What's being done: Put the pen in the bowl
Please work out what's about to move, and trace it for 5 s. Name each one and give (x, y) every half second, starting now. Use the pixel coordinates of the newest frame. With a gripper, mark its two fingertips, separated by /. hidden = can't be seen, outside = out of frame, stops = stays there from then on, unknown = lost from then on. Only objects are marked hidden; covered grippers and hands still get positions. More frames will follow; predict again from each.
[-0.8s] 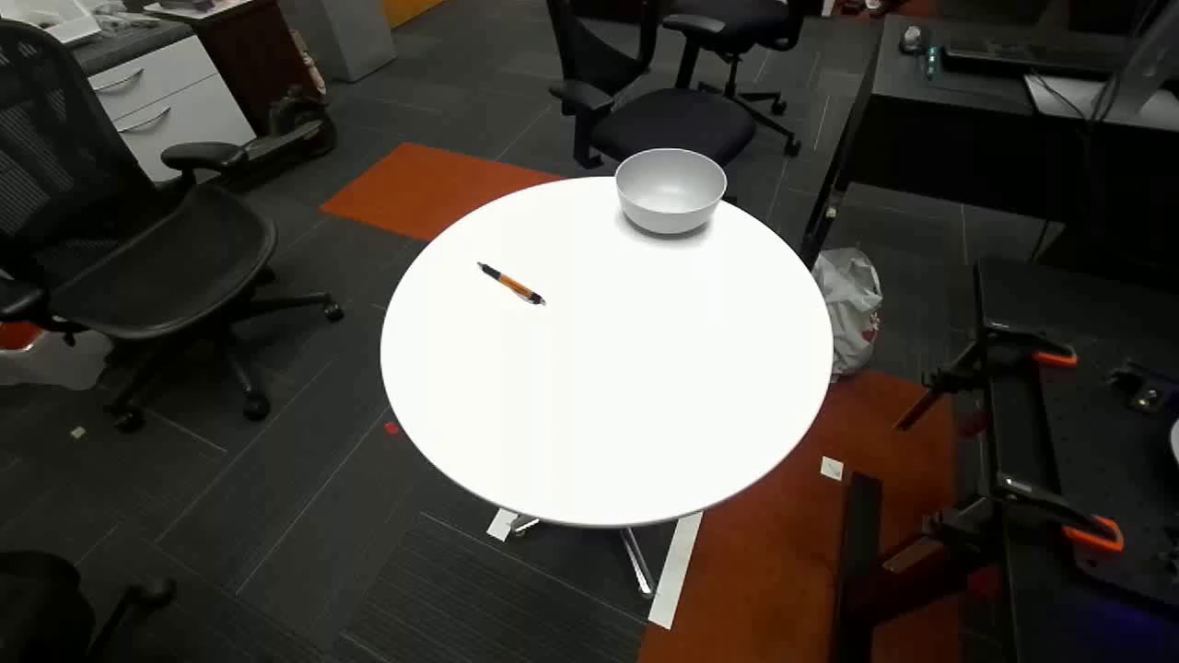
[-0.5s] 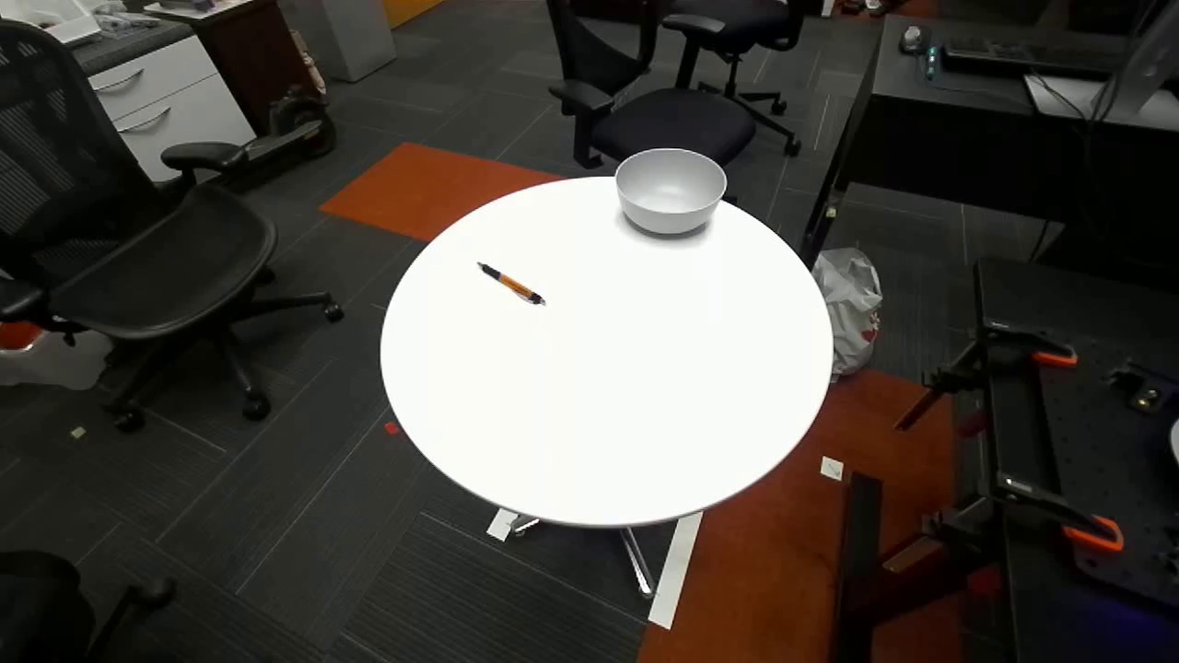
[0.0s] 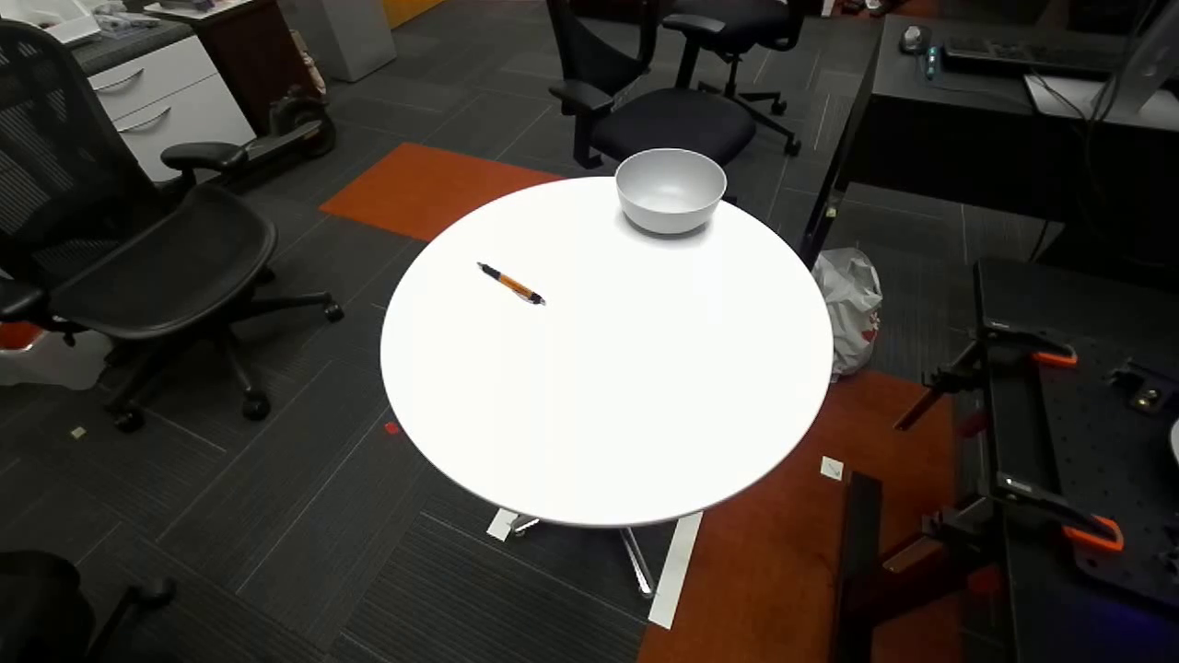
gripper: outside outside (763, 23)/(735, 66) (669, 57)/(637, 99) (609, 117)/(576, 163) (577, 185)/(539, 229) (555, 196)/(515, 237) (535, 204)/(496, 244) (532, 229)/(494, 268) (530, 244)/(493, 282) (532, 253)/(496, 291)

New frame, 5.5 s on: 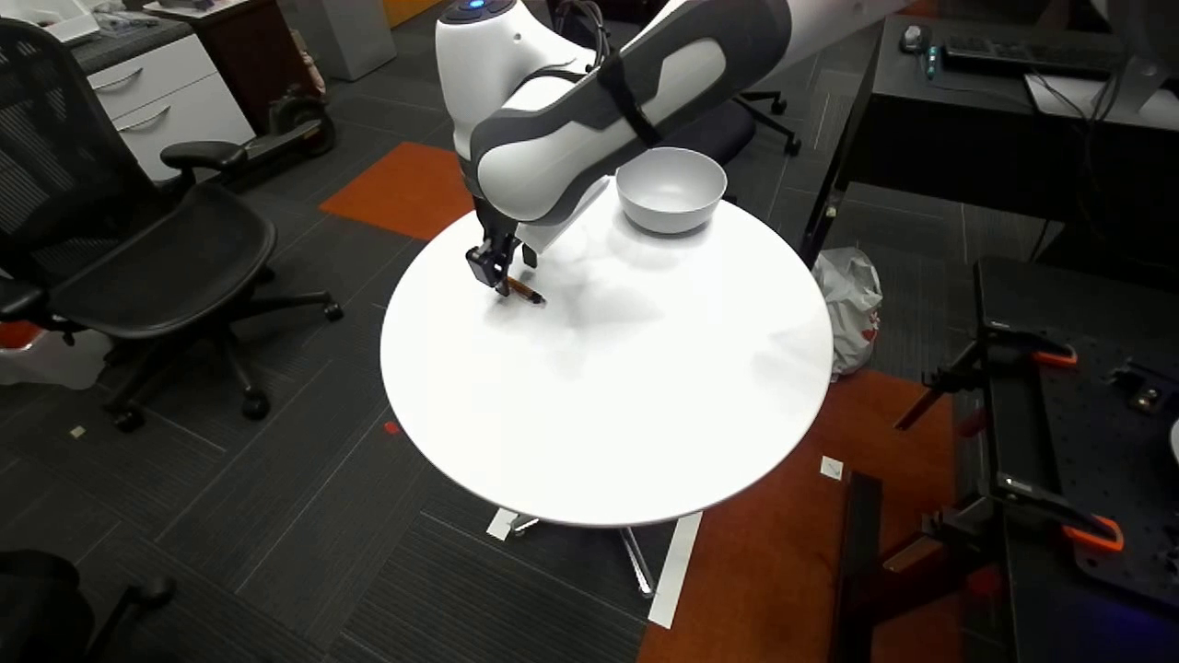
orange and black pen: (512, 284) (513, 252) (513, 220) (527, 191) (591, 172) (642, 155) (667, 145) (685, 140) (675, 169) (666, 204) (665, 204)
gripper: (530, 265)/(504, 292) (518, 275)/(512, 282) (499, 242)/(493, 247) (523, 184)/(515, 189) (593, 161)/(585, 166) (652, 150)/(643, 153) (679, 136)/(670, 138) (690, 138)/(681, 140) (682, 153)/(673, 155) (684, 160)/(656, 165) (698, 155)/(643, 165)

